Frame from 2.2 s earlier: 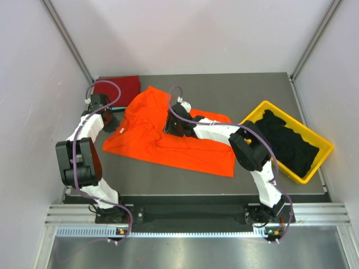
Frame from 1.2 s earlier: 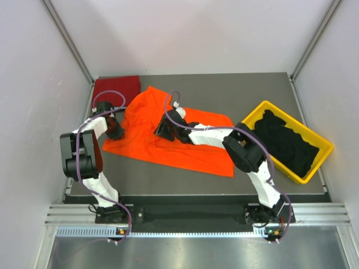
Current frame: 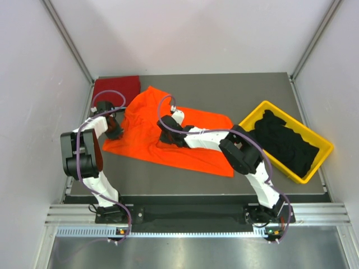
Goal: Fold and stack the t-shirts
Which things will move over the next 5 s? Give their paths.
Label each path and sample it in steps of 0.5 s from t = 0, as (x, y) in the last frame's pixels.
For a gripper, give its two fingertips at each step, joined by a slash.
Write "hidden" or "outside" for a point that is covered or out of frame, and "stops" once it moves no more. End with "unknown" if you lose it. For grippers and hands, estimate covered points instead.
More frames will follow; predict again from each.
robot's left gripper: (119, 138)/(121, 137) (108, 132)/(114, 128) (106, 157)/(111, 151) (108, 155)/(111, 149) (107, 153)/(110, 148) (108, 151)/(108, 151) (100, 158)/(100, 158) (102, 163)/(102, 163) stops
robot's right gripper: (161, 138)/(161, 138) (161, 135)/(167, 136) (170, 136)/(182, 137) (182, 134)/(193, 136) (191, 130)/(202, 132) (196, 133)/(207, 135) (218, 158)/(229, 160) (227, 169)/(235, 174) (230, 169)/(236, 174) (231, 172)/(231, 172) (233, 172)/(233, 172)

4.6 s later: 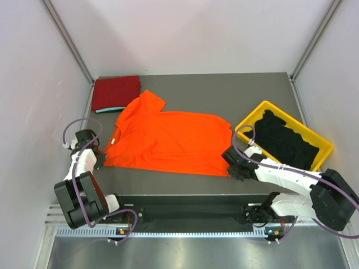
robot's left gripper: (102, 164)/(102, 164) (101, 164)/(101, 164) (95, 159)/(98, 155) (109, 127)/(114, 121) (120, 103)/(126, 100) (119, 117)/(124, 114) (125, 121)/(129, 118) (126, 121)/(130, 117) (126, 121)/(130, 118) (124, 120)/(128, 115) (120, 120)/(124, 116)
robot's right gripper: (232, 172)/(232, 172) (232, 173)/(232, 173) (233, 171)/(237, 173) (215, 134)/(223, 134) (200, 107)/(208, 107) (170, 97)/(179, 99) (162, 102)/(169, 104) (162, 102)/(166, 104) (161, 104)/(163, 105) (156, 104)/(156, 104) (148, 111)/(148, 111)

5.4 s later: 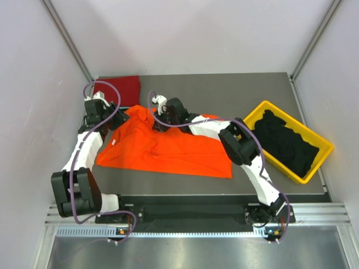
robot's left gripper: (124, 121)/(130, 117) (140, 118)/(146, 115) (144, 109)/(149, 107) (146, 112)/(151, 110) (150, 111)/(150, 111) (143, 101)/(143, 101) (135, 103)/(135, 103) (134, 102)/(134, 102) (134, 102)/(134, 102) (133, 100)/(133, 100) (124, 95)/(124, 95)
robot's right gripper: (152, 129)/(153, 128) (169, 129)/(174, 126) (177, 127)/(182, 125) (177, 126)/(182, 124) (190, 121)/(196, 120) (217, 113)/(223, 111) (226, 119)/(230, 118) (228, 124)/(232, 123) (228, 126)/(231, 124) (230, 123)/(230, 123) (232, 112)/(232, 112)

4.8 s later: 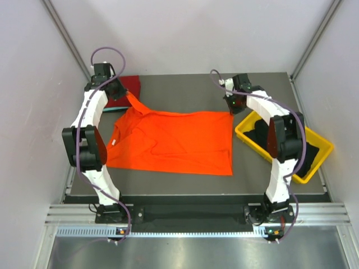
orange t-shirt: (167, 141) (166, 142) (165, 146) (164, 149) stops
robot's left gripper: (127, 94)/(127, 94) (121, 103)/(121, 103) (116, 119)/(116, 119) (109, 137)/(109, 137) (113, 150)/(113, 150) (108, 152)/(108, 152) (108, 152)/(111, 150) (116, 134)/(119, 130) (120, 133)/(122, 131) (134, 125)/(136, 123) (133, 132)/(135, 130)
robot's right gripper: (231, 114)/(231, 114) (232, 115)/(232, 115) (232, 124)/(232, 124) (229, 137)/(229, 137) (228, 145)/(228, 145) (229, 147)/(229, 147) (223, 149)/(227, 148) (219, 152)/(222, 151) (224, 149)/(227, 149) (228, 160)/(231, 160) (231, 161)/(231, 161)

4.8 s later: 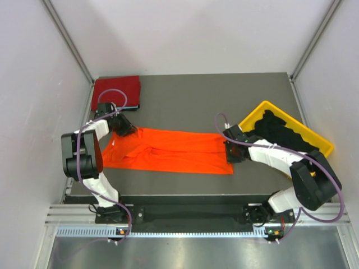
robot's left gripper: (134, 131)/(137, 129) (132, 132)/(134, 130) (131, 132)/(133, 130) (129, 127)/(131, 126) (123, 134)/(124, 132) (118, 134)/(120, 132) (102, 122)/(106, 119) (107, 148)/(109, 145) (111, 158)/(113, 153) (113, 157)/(115, 154) (115, 150)/(115, 150)
robot's right gripper: (230, 161)/(230, 161) (231, 163)/(231, 163) (232, 162)/(234, 163) (226, 145)/(228, 145) (229, 150)/(230, 150) (229, 149)/(231, 149) (211, 137)/(216, 137) (148, 142)/(151, 139) (140, 143)/(143, 140) (144, 148)/(148, 144) (144, 148)/(149, 142)

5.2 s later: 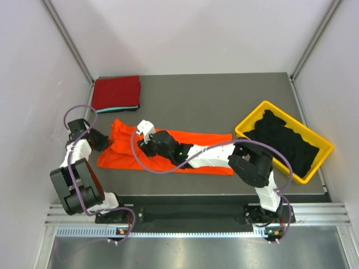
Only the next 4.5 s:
robot's left gripper: (113, 141)/(113, 141) (114, 127)/(114, 127) (118, 124)/(118, 124) (119, 120)/(119, 120) (119, 120)/(119, 120) (119, 120)/(119, 120) (118, 123)/(118, 123) (115, 123)/(115, 123) (114, 140)/(114, 140) (114, 152)/(114, 152)
robot's right gripper: (140, 147)/(145, 141) (137, 147)/(139, 144) (131, 149)/(134, 144) (133, 148)/(136, 142) (134, 146)/(137, 140) (136, 143)/(137, 140) (137, 142)/(137, 142) (135, 136)/(135, 136) (142, 148)/(142, 148) (144, 150)/(144, 150)

